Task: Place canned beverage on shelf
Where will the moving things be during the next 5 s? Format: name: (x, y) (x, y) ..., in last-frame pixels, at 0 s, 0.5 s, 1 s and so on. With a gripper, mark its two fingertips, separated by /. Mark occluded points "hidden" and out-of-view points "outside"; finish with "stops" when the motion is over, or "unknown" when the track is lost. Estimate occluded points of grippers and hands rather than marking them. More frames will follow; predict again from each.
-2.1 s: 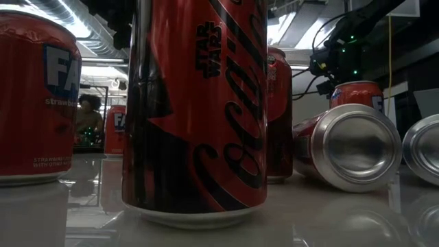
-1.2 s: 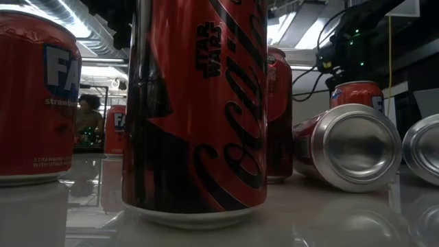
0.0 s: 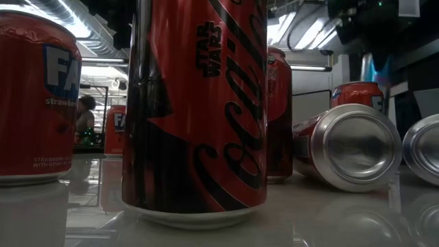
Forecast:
slim blue and silver can: (376, 84) (345, 88) (314, 93) (292, 104) (287, 118) hidden hidden hidden hidden hidden hidden
right gripper: (367, 73)/(381, 70) (336, 77)/(350, 74) (305, 81)/(320, 79) (284, 90)/(299, 88) (278, 104)/(294, 102) (274, 107)/(289, 105) stops

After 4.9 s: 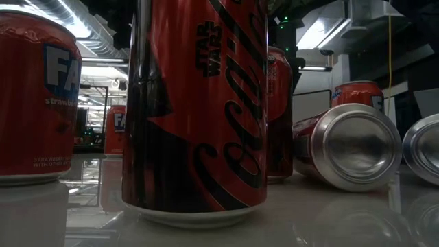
left gripper: (168, 65)/(147, 65) (168, 65)/(147, 65) (168, 65)/(147, 65) (167, 58)/(146, 58) (156, 42)/(131, 42) (109, 21)/(66, 22) (51, 38)/(14, 38) (46, 60)/(7, 60) (48, 79)/(7, 79) (52, 91)/(11, 91) (56, 105)/(15, 105)
right gripper: (269, 108)/(289, 106) (280, 98)/(295, 96) (291, 88)/(302, 85) (299, 65)/(306, 62) (303, 38)/(307, 34) (296, 28)/(301, 25) (288, 25)/(293, 24) (289, 26)/(294, 25) (291, 27)/(296, 27) (295, 24)/(299, 26) (304, 42)/(308, 43)

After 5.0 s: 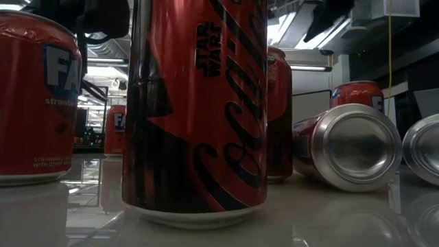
beverage can with silver end: hidden hidden (66, 143) (73, 128) (81, 112) (87, 70) hidden hidden hidden hidden hidden
left gripper: (55, 103)/(14, 103) (66, 131)/(27, 131) (71, 150)/(37, 148) (77, 138)/(47, 137) (83, 124)/(58, 123) (89, 78)/(67, 82) (153, 39)/(129, 43) (195, 32)/(171, 36) (219, 36)/(195, 39) (217, 48)/(195, 52) (213, 53)/(193, 57)
right gripper: (303, 41)/(307, 43) (308, 51)/(313, 53) (309, 51)/(313, 54) (308, 51)/(313, 53) (308, 51)/(313, 53) (303, 47)/(308, 49) (253, 35)/(262, 36) (234, 37)/(244, 40) (230, 46)/(241, 49) (235, 56)/(246, 60) (237, 60)/(247, 65)

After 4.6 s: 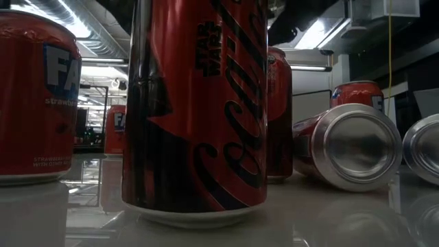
left gripper: (216, 51)/(195, 55) (212, 54)/(192, 58) (208, 57)/(188, 60) (206, 58)/(185, 62) (206, 60)/(185, 64) stops
right gripper: (237, 58)/(247, 63) (237, 61)/(247, 66) (237, 64)/(247, 68) (237, 65)/(247, 70) (237, 65)/(247, 70) (237, 65)/(247, 70) (237, 65)/(247, 70) (237, 65)/(247, 70) (237, 65)/(247, 70) (242, 73)/(254, 78) (244, 75)/(255, 80)

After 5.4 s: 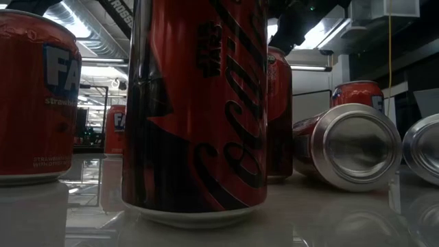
left gripper: (206, 63)/(185, 67) (206, 62)/(185, 66) (207, 59)/(185, 62) (209, 52)/(185, 56) (209, 48)/(185, 51) stops
right gripper: (244, 75)/(255, 80) (244, 75)/(255, 79) (243, 75)/(254, 79) (237, 77)/(249, 81) (228, 80)/(242, 83) (225, 83)/(239, 86) (226, 84)/(240, 87) (226, 81)/(240, 85) (226, 78)/(240, 81) (225, 73)/(238, 77) (223, 72)/(237, 75)

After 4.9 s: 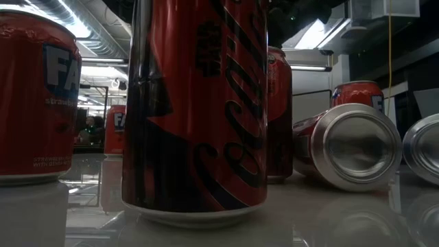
left gripper: (209, 48)/(185, 51) (209, 48)/(185, 51) (209, 48)/(185, 51) (209, 47)/(185, 51) (206, 43)/(182, 47) (203, 39)/(179, 43) (202, 38)/(178, 41) stops
right gripper: (224, 72)/(237, 75) (220, 72)/(234, 75) (219, 72)/(233, 75) (218, 70)/(232, 73) (217, 59)/(231, 63) (216, 49)/(230, 52) (216, 46)/(230, 50) (216, 47)/(230, 50) (216, 47)/(230, 50) (216, 47)/(230, 50) (219, 45)/(233, 48)

